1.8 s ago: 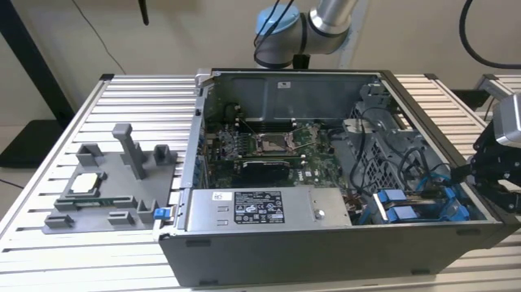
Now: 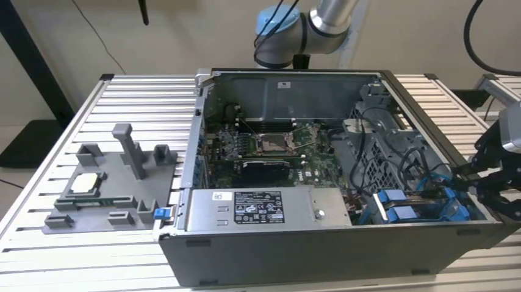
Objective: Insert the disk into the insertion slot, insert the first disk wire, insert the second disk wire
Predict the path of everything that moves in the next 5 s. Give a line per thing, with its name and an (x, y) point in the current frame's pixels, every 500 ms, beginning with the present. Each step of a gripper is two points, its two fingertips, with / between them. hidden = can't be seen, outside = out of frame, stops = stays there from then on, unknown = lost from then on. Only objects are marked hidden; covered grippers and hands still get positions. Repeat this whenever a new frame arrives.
gripper: (467, 146)/(471, 204) (459, 177)/(459, 177) (453, 173)/(453, 173) (453, 167)/(453, 167) (467, 134)/(466, 194) (470, 139)/(470, 199) (472, 145)/(473, 204) (472, 149)/(472, 209) (471, 149)/(471, 208) (463, 178)/(463, 178) (462, 177)/(462, 177)

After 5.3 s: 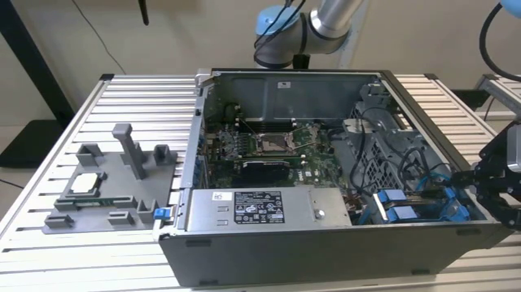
black disk wire: (427, 173) (427, 173) (427, 173) (427, 173) (427, 173) (427, 173) (426, 172) (426, 171) (425, 170) (425, 168) (422, 163)
gripper: (462, 177)/(462, 177) (459, 174)/(459, 174) (457, 170)/(457, 170) (457, 171)/(457, 171) (466, 146)/(463, 205) (466, 148)/(462, 207) (466, 146)/(461, 205) (465, 144)/(459, 202) (454, 172)/(454, 172) (455, 168)/(455, 168) (452, 160)/(452, 160)

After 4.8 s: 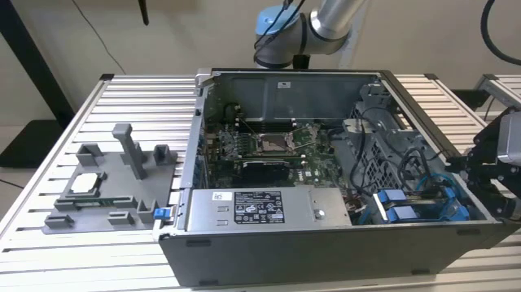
black disk wire: (423, 165) (420, 161) (416, 159) (412, 157) (411, 159) (410, 161) (409, 162) (407, 163) (406, 163) (405, 162) (406, 166)
gripper: (455, 163)/(455, 163) (448, 157)/(448, 157) (442, 152)/(442, 152) (434, 151)/(434, 151) (427, 161)/(427, 161) (425, 172)/(425, 172) (423, 174)/(423, 174) (425, 159)/(425, 159) (419, 152)/(419, 152) (411, 159)/(411, 159) (413, 169)/(413, 169)

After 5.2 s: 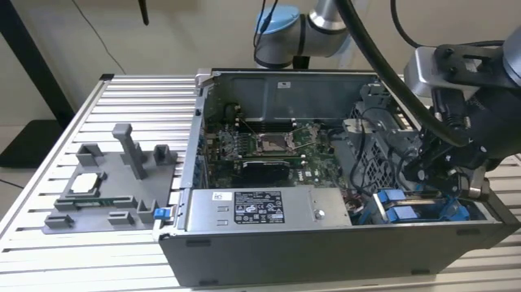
gripper: (415, 172)/(415, 172) (415, 177)/(415, 177) (414, 178)/(414, 178) (418, 179)/(418, 179) (421, 179)/(421, 179) (421, 179)/(421, 179) (421, 179)/(421, 179) (421, 179)/(421, 179) (419, 181)/(419, 181) (416, 183)/(416, 183) (414, 183)/(414, 183)

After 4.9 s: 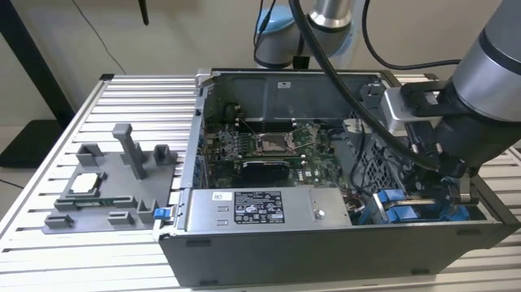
gripper: (414, 183)/(414, 183) (415, 184)/(415, 184) (417, 185)/(417, 185) (417, 185)/(417, 185) (417, 185)/(417, 185) (418, 185)/(418, 185) (418, 185)/(418, 185) (418, 185)/(418, 185) (417, 185)/(417, 185) (417, 187)/(417, 187) (415, 183)/(419, 193)

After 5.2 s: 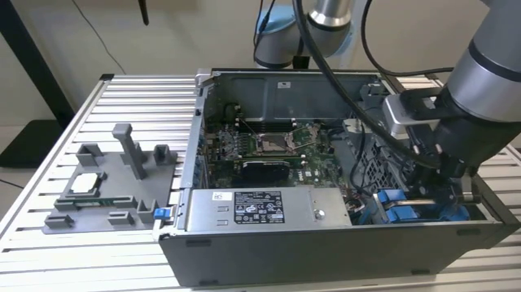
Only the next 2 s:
gripper: (410, 158)/(432, 210) (417, 148)/(441, 201) (422, 139)/(448, 192) (429, 127)/(458, 182) (431, 125)/(460, 179)

